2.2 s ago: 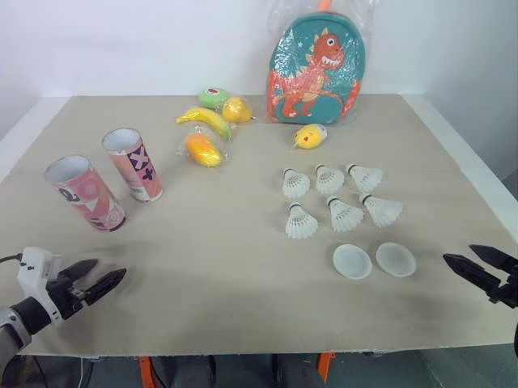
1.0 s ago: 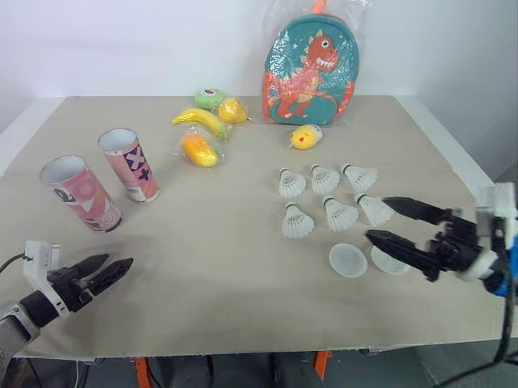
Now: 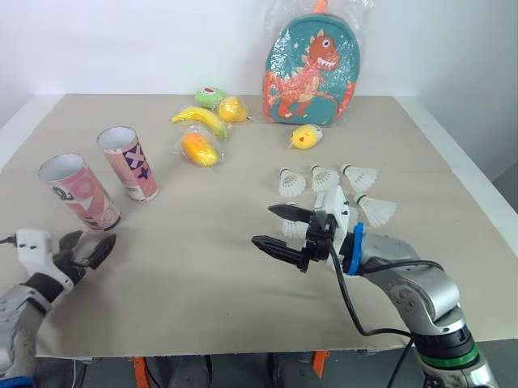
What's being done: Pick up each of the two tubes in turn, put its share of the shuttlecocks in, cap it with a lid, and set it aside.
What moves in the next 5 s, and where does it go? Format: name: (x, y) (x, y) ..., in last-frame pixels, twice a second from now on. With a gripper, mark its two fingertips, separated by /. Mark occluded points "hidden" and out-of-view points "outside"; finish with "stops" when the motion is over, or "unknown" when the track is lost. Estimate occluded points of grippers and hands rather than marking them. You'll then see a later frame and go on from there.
pink tube with circle pattern: (83, 195) (87, 185) (88, 183) (91, 187) (118, 230) (148, 260) (168, 264) (181, 266) (180, 268) (181, 265) (187, 260)
pink tube with cross pattern: (129, 166) (129, 166) (129, 166) (129, 166) (129, 166) (135, 168) (138, 169) (138, 169) (137, 170) (138, 169) (144, 167)
white shuttlecock: (296, 221) (296, 221) (296, 221) (296, 221) (296, 221) (301, 222) (307, 223) (303, 220) (288, 213) (261, 213) (224, 227)
left gripper: (83, 230)/(116, 234) (88, 205)/(126, 208) (89, 198)/(129, 201) (93, 201)/(129, 208) (116, 237)/(130, 260) (138, 260)/(135, 294) (157, 264)/(153, 298) (169, 267)/(166, 302) (167, 268)/(163, 303) (169, 266)/(164, 300) (175, 261)/(172, 295)
right gripper: (268, 208)/(251, 239) (275, 209)/(255, 242) (278, 211)/(258, 245) (277, 211)/(259, 246) (286, 223)/(265, 250) (297, 227)/(271, 245) (304, 221)/(275, 234) (303, 217)/(279, 225) (285, 217)/(276, 220) (253, 224)/(249, 230) (221, 227)/(224, 248)

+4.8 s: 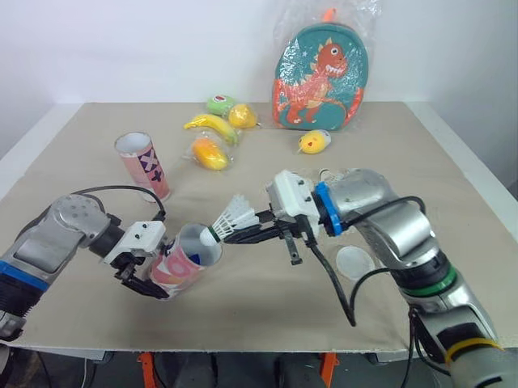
pink tube with circle pattern: (185, 261) (190, 258) (191, 257) (191, 257) (192, 256) (192, 256) (192, 256) (194, 255) (197, 254) (199, 253) (202, 252)
white shuttlecock: (231, 221) (215, 237) (202, 247) (202, 247) (202, 247) (202, 247) hidden hidden hidden hidden hidden
white shuttlecock: (300, 186) (300, 186) (300, 186) (301, 184) (301, 183) (280, 175) (244, 202) (219, 219) (208, 241) (210, 240) (213, 239)
left gripper: (173, 263)/(169, 296) (179, 259)/(176, 293) (180, 259)/(176, 293) (180, 259)/(177, 293) (181, 258)/(178, 292) (181, 258)/(179, 292) (181, 257)/(179, 291) (183, 257)/(181, 291) (186, 255)/(184, 289) (188, 255)/(185, 289) (190, 254)/(187, 287)
right gripper: (226, 234)/(223, 241) (213, 215)/(225, 259) (291, 190)/(276, 218) (293, 187)/(279, 206) (295, 183)/(282, 194) (278, 181)/(271, 186) (248, 210)/(245, 216) (229, 221)/(230, 233) (225, 207)/(238, 245) (340, 222)/(325, 247) (360, 224)/(338, 237)

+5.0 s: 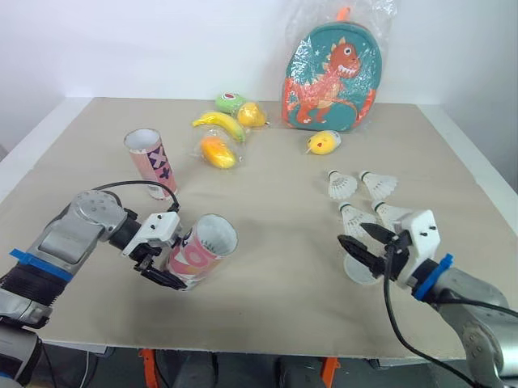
pink tube with circle pattern: (202, 252) (199, 252) (198, 253) (198, 253) (198, 252) (201, 251) (210, 248) (227, 242) (230, 243) (233, 243) (251, 242)
pink tube with cross pattern: (150, 164) (150, 164) (150, 164) (150, 164) (150, 164) (150, 164) (148, 164) (143, 162) (140, 163) stops
white shuttlecock: (355, 220) (356, 220) (340, 210) (298, 203) (252, 220) (225, 231) (222, 233) (238, 226) (242, 226) (246, 226) (261, 225)
left gripper: (190, 254)/(187, 287) (188, 254)/(186, 287) (188, 254)/(185, 288) (188, 254)/(186, 288) (188, 254)/(186, 287) (191, 253)/(188, 286) (200, 251)/(196, 283) (218, 247)/(212, 279) (221, 247)/(215, 280) (224, 248)/(219, 281) (244, 246)/(241, 278)
right gripper: (360, 224)/(338, 237) (358, 224)/(335, 231) (340, 215)/(325, 219) (299, 212)/(295, 217) (261, 226)/(258, 233) (239, 209)/(244, 233) (234, 195)/(243, 225) (236, 216)/(238, 222) (237, 218)/(240, 224) (238, 220)/(242, 226) (275, 226)/(278, 238)

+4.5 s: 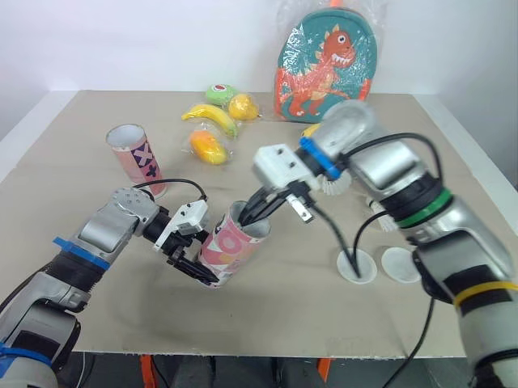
pink tube with circle pattern: (233, 243) (251, 242) (268, 240) (282, 238) stops
white shuttlecock: (246, 226) (261, 225) (276, 225) (288, 225) (287, 226) (284, 227) hidden hidden hidden hidden hidden
round white plastic lid: (357, 266) (356, 264) (355, 263) (355, 262) (344, 266) (340, 199) (289, 218) (290, 219) (290, 222) stops
left gripper: (224, 248)/(219, 281) (244, 246)/(241, 278) (264, 244)/(262, 275) (280, 242)/(279, 272) stops
right gripper: (238, 220)/(242, 226) (275, 226)/(278, 238) (311, 231)/(314, 251) (342, 240)/(344, 265) (333, 246)/(333, 252) (326, 171)/(325, 177) (271, 196)/(273, 202) (272, 198)/(273, 204) (270, 200)/(272, 207) (271, 206)/(273, 213) (274, 207)/(276, 213)

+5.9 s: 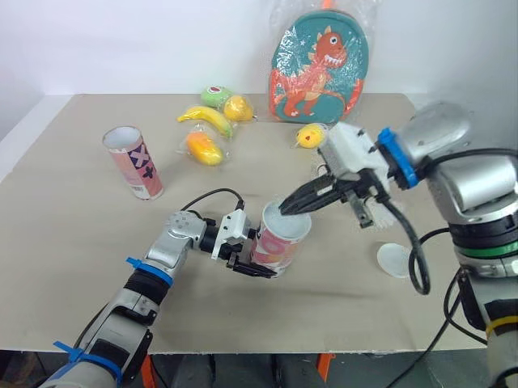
pink tube with circle pattern: (280, 238) (279, 237) (279, 236) (278, 236) (278, 235) (277, 235) (304, 209) (350, 166) (485, 153) (491, 210) (491, 217)
round white plastic lid: (287, 219) (284, 217) (282, 216) (281, 215) (280, 215) (280, 215) (312, 186) (367, 137) (516, 121) (516, 185) (516, 195)
left gripper: (278, 242)/(277, 273) (279, 240)/(279, 274) (280, 238)/(280, 274) (267, 234)/(268, 271) (246, 227)/(247, 267) (225, 221)/(226, 263) (232, 212)/(235, 254) (259, 201)/(263, 241) (287, 187)/(297, 222) (292, 184)/(306, 217) (285, 186)/(300, 217)
right gripper: (278, 208)/(281, 213) (290, 189)/(296, 216) (301, 171)/(311, 218) (300, 176)/(308, 228) (290, 198)/(292, 243) (281, 220)/(277, 258) (304, 207)/(290, 238) (347, 172)/(323, 195) (484, 163)/(451, 170) (488, 215)/(456, 219) (476, 227)/(445, 235)

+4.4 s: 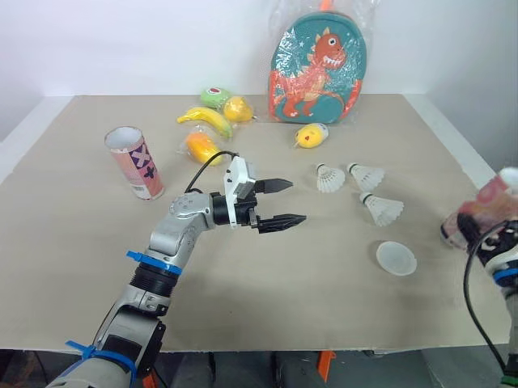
pink tube with circle pattern: (490, 209) (492, 217) (487, 216) (487, 219) (492, 224) (493, 225) (495, 226) (495, 226) (493, 225) (491, 223) (488, 221)
pink tube with cross pattern: (136, 164) (136, 164) (136, 164) (139, 163) (142, 161) (145, 160) (151, 153) (154, 149) (163, 162) (185, 196) (208, 230)
round white plastic lid: (516, 183) (516, 195) (516, 194) (516, 196) (516, 199) (516, 199) hidden hidden hidden hidden (516, 196)
left gripper: (293, 184)/(307, 217) (291, 182)/(305, 213) (263, 203)/(278, 231) (213, 217)/(236, 235) (151, 211)/(184, 216) (137, 189)/(171, 190) (145, 172)/(179, 173) (148, 167)/(181, 167) (158, 177)/(184, 183) (180, 205)/(191, 225) (202, 234)/(198, 268)
right gripper: (490, 212)/(459, 215) (478, 226)/(447, 233) (469, 227)/(436, 243) (406, 217)/(377, 240) (308, 201)/(287, 227) (292, 201)/(271, 230) (292, 200)/(270, 231) (293, 199)/(270, 231) (301, 197)/(277, 225) (320, 190)/(292, 209) (340, 183)/(308, 192)

